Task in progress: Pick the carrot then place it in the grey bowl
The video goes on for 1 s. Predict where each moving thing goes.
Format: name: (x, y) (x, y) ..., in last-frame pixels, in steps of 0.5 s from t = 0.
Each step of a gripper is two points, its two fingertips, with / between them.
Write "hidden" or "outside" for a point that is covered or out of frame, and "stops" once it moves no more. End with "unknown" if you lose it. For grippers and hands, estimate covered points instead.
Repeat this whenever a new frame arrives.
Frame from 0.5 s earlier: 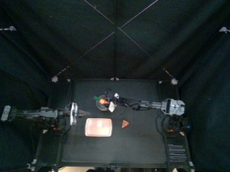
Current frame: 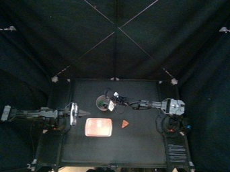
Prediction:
right gripper: (101, 106)/(107, 96) (114, 114)/(112, 104) (135, 116)/(135, 106)

